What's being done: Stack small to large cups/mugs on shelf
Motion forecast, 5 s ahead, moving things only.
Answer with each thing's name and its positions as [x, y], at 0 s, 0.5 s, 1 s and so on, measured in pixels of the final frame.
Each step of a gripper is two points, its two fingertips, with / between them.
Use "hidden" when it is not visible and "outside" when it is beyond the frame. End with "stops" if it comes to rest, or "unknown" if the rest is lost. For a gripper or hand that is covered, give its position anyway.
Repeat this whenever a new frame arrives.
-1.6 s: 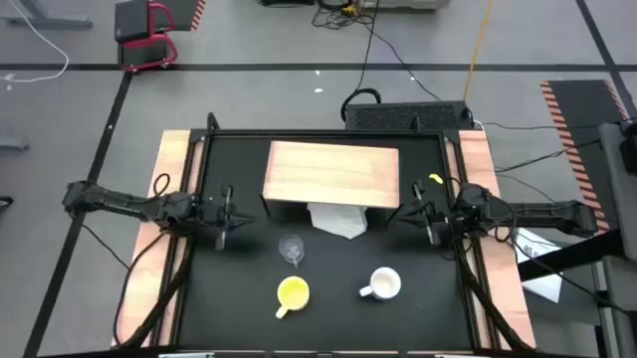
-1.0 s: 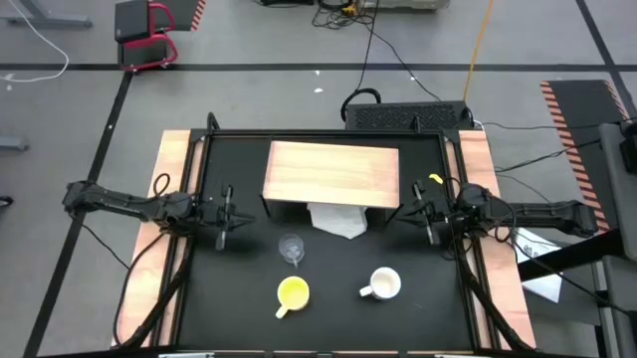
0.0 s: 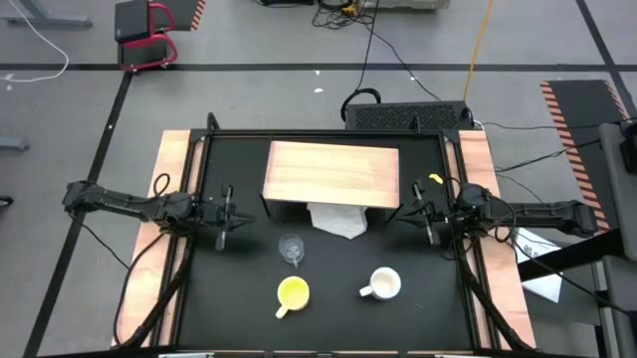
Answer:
left gripper: [255, 218]/[255, 220] [255, 218]/[255, 220] [255, 218]/[255, 220] [255, 218]/[255, 220] [255, 218]/[255, 220] [255, 218]/[255, 220] [255, 218]/[255, 220] [252, 218]/[252, 220] [257, 221]/[257, 223] [267, 224]/[267, 226] [271, 227]/[271, 229]
right gripper: [395, 217]/[395, 219] [395, 217]/[395, 219] [395, 217]/[395, 219] [395, 217]/[395, 219] [395, 217]/[395, 219] [395, 217]/[395, 219] [396, 217]/[396, 219] [397, 218]/[397, 220] [398, 217]/[398, 219] [395, 222]/[396, 224] [393, 239]/[394, 241]

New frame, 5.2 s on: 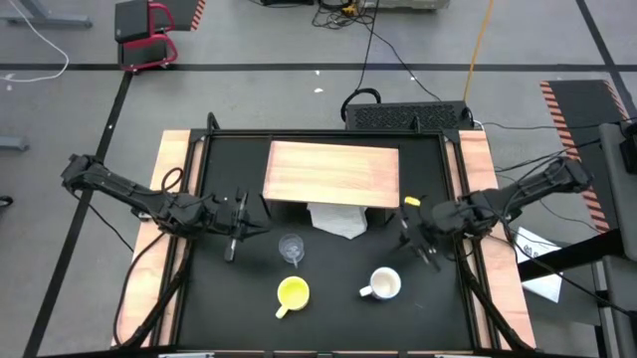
right gripper: [394, 248]/[395, 250] [389, 256]/[390, 258] [379, 261]/[381, 264] [378, 261]/[383, 270] [375, 265]/[382, 276] stops

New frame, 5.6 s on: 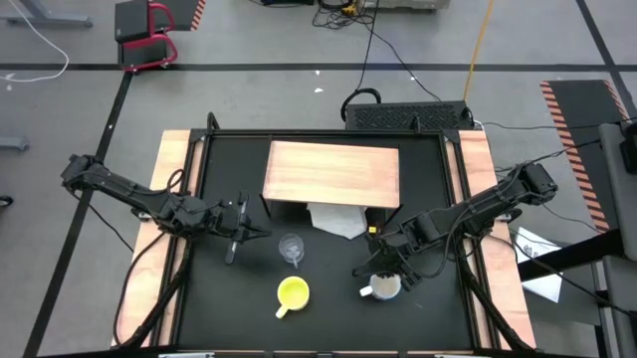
white patterned mug: [383, 283] [384, 284] [384, 284] [384, 284] [383, 284] [382, 285] [380, 279] [375, 276] [373, 260] [370, 238] [363, 210]
left gripper: [272, 233]/[272, 235] [265, 228]/[265, 230] [258, 223]/[258, 225] [251, 219]/[251, 221] stops
right gripper: [375, 270]/[382, 278] [376, 271]/[382, 278] [377, 273]/[381, 278] [378, 275]/[380, 278] [378, 275]/[380, 278] [378, 275]/[380, 278] [376, 268]/[378, 271] [372, 264]/[374, 266] [369, 244]/[371, 247] [365, 221]/[367, 224] [359, 193]/[361, 196]

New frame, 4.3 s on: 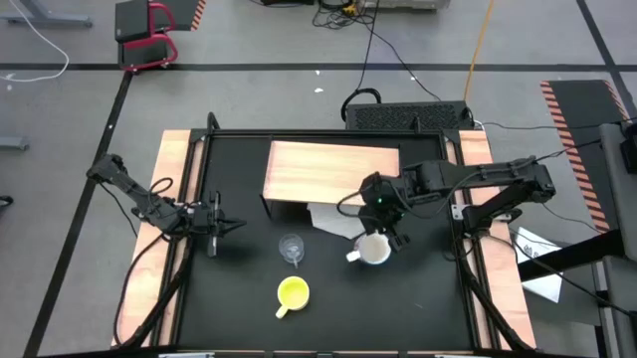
white patterned mug: [372, 250] [365, 221] [360, 196] [358, 176] [359, 170] [358, 169] [356, 169] [354, 168] [353, 168] stops
right gripper: [367, 233]/[369, 236] [361, 204]/[363, 207] [357, 178]/[359, 181] [356, 158]/[358, 161] [358, 152]/[360, 155] [357, 151]/[358, 154] [355, 151]/[356, 154] [353, 150]/[354, 153] [352, 149]/[353, 152] stops

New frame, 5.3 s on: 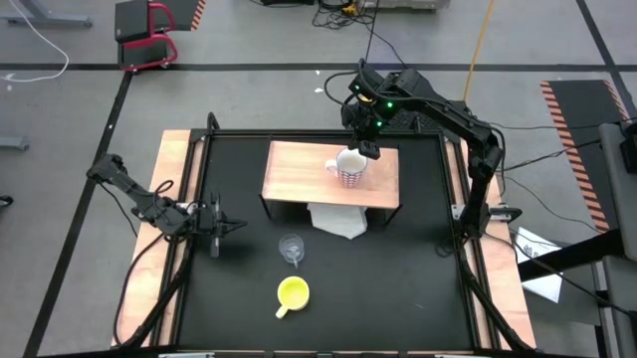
right gripper: [348, 147]/[349, 150] [349, 149]/[350, 152] [350, 150]/[351, 153] [350, 149]/[352, 153] [349, 146]/[353, 154] [348, 142]/[353, 154] [359, 132]/[365, 144] [370, 132]/[376, 145] [382, 145]/[385, 153] [396, 161]/[396, 164] [404, 186]/[404, 188]

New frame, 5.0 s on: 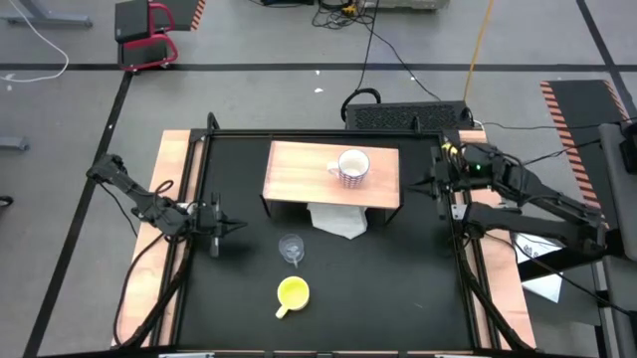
left gripper: [248, 223]/[248, 225] [247, 220]/[247, 222] [249, 216]/[249, 218] [255, 197]/[255, 199] [280, 179]/[280, 182] [307, 161]/[307, 163] [331, 147]/[331, 150] [348, 136]/[348, 139] [371, 134]/[371, 137] [375, 131]/[375, 134] [363, 127]/[363, 130]

